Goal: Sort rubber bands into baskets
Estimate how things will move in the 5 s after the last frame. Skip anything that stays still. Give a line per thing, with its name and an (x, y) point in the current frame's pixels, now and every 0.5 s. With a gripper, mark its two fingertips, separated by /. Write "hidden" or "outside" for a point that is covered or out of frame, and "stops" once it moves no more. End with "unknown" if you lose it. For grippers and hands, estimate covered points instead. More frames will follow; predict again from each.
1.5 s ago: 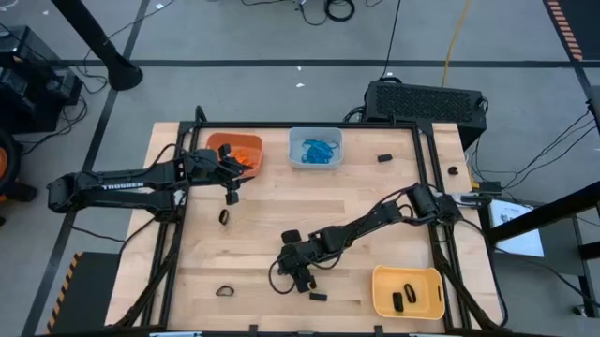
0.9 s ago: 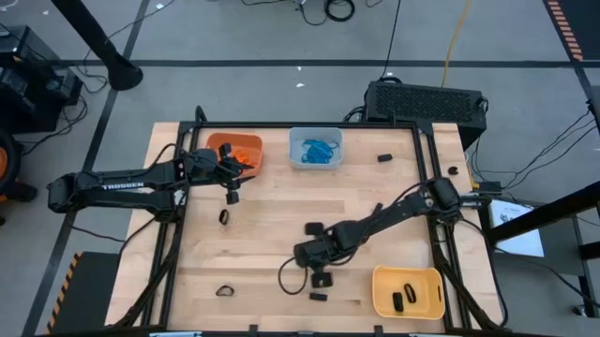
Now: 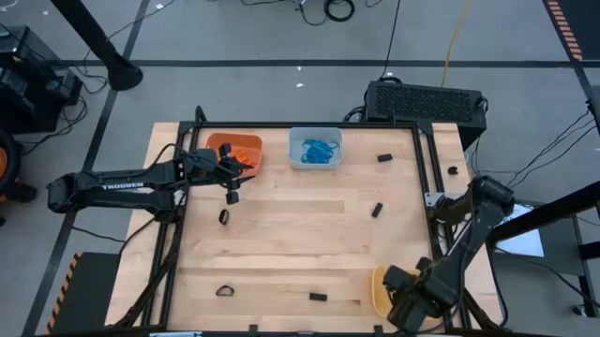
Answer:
robot's right gripper: (410, 297)/(411, 297) (418, 306)/(421, 300) (414, 296)/(420, 286) (382, 223)/(390, 215) (382, 162)/(390, 156) (378, 160)/(390, 154) (379, 162)/(391, 155) (384, 152)/(384, 152) (370, 149)/(371, 148) (371, 156)/(384, 149) (372, 162)/(383, 157)

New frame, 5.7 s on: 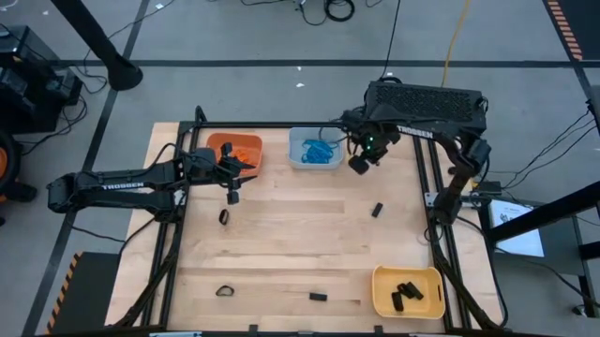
black rubber band: (224, 217) (224, 217) (224, 217) hidden hidden hidden hidden hidden (285, 255) (307, 265) (328, 275)
robot's left gripper: (256, 168)/(257, 176) (256, 168)/(257, 176) (256, 171)/(257, 179) (259, 204)/(257, 213) (246, 226)/(246, 234) (225, 220)/(230, 226) (226, 216)/(231, 222) (232, 224)/(235, 228) (279, 255)/(279, 256) (304, 273)/(304, 273) (325, 282)/(325, 282)
robot's right gripper: (375, 162)/(375, 161) (371, 202)/(371, 202) (382, 267)/(382, 267) (405, 278)/(405, 278) (400, 286)/(404, 283) (399, 293)/(407, 284) (399, 294)/(408, 282) (406, 299)/(415, 287) (395, 290)/(403, 278) (366, 288)/(371, 273) (337, 277)/(340, 260)

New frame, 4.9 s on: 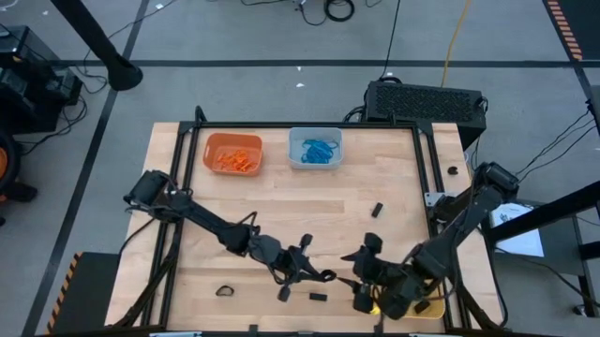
black rubber band: (328, 275) (325, 276) (328, 272) (327, 273) (346, 284) (371, 300) hidden hidden hidden hidden hidden
robot's left gripper: (324, 281)/(324, 281) (325, 278)/(325, 278) (325, 276)/(325, 276) (326, 273)/(326, 273) (317, 263)/(313, 277) (262, 257)/(260, 271) (243, 264)/(242, 278) (229, 284)/(228, 298) (227, 292)/(224, 307) (225, 304)/(221, 319) (221, 304)/(217, 319)
robot's right gripper: (339, 277)/(343, 259) (331, 281)/(333, 264) (330, 281)/(331, 263) (331, 275)/(331, 274) (343, 283)/(343, 283) (386, 302)/(386, 302) (418, 302)/(418, 302) (414, 300)/(416, 298) stops

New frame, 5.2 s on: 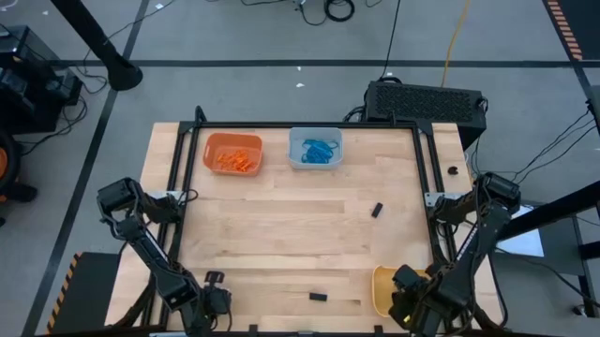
black rubber band: hidden hidden (273, 299) (290, 289) (297, 280) (299, 278) (306, 278) (315, 280) hidden hidden hidden
robot's left gripper: (222, 305)/(219, 315) (235, 302)/(235, 302) (271, 297)/(271, 298) (289, 288)/(288, 289) (297, 278)/(296, 279) (298, 276)/(297, 277) (296, 271)/(295, 277) (291, 260)/(291, 260) (266, 246)/(266, 246) (287, 283)/(287, 284) (311, 293)/(307, 305)
robot's right gripper: (408, 300)/(414, 295) (366, 310)/(368, 303) (325, 295)/(326, 286) (303, 295)/(302, 281) (296, 291)/(296, 264) (295, 280)/(295, 277) (299, 282)/(299, 282) (332, 279)/(332, 279) (396, 286)/(396, 286) (400, 289)/(401, 288) (399, 292)/(403, 286)

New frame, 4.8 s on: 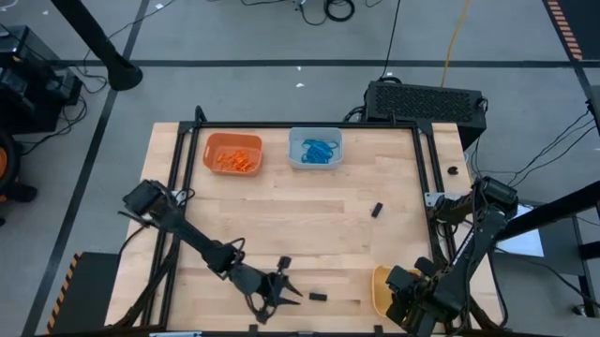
black rubber band: (318, 297) (318, 297) (318, 297) (319, 296) (319, 296) (320, 295) (320, 291) (325, 287) hidden hidden hidden
robot's left gripper: (303, 297)/(300, 304) (319, 291)/(315, 305) (318, 287)/(314, 301) (315, 295)/(314, 297) (317, 293)/(316, 294) (317, 292)/(317, 292) (318, 287)/(318, 287) (319, 285)/(317, 291) (301, 260)/(298, 275) (286, 250)/(285, 265) (288, 251)/(287, 267)
robot's right gripper: (400, 292)/(403, 287) (399, 293)/(403, 285) (400, 296)/(407, 285) (396, 305)/(401, 294) (356, 305)/(359, 293) (322, 299)/(323, 286) (321, 297)/(324, 285) (324, 288)/(324, 287) (360, 275)/(360, 275) (396, 282)/(396, 282) (406, 295)/(408, 291)

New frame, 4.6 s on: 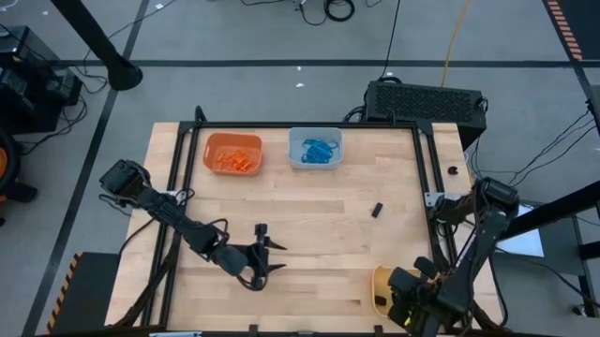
robot's left gripper: (287, 250)/(286, 266) (288, 252)/(286, 267) (288, 254)/(286, 269) (288, 258)/(285, 273) (289, 256)/(287, 271) (289, 259)/(286, 274) (289, 261)/(286, 276) (289, 261)/(286, 276) (284, 260)/(281, 275) (270, 244)/(268, 260) (256, 228)/(254, 245)
robot's right gripper: (399, 287)/(399, 287) (407, 296)/(411, 290) (399, 258)/(411, 247) (379, 223)/(391, 211) (376, 213)/(389, 205) (371, 208)/(385, 203) (371, 216)/(384, 209) (382, 212)/(383, 211) (385, 222)/(385, 222) (384, 270)/(384, 270) (410, 302)/(410, 302)

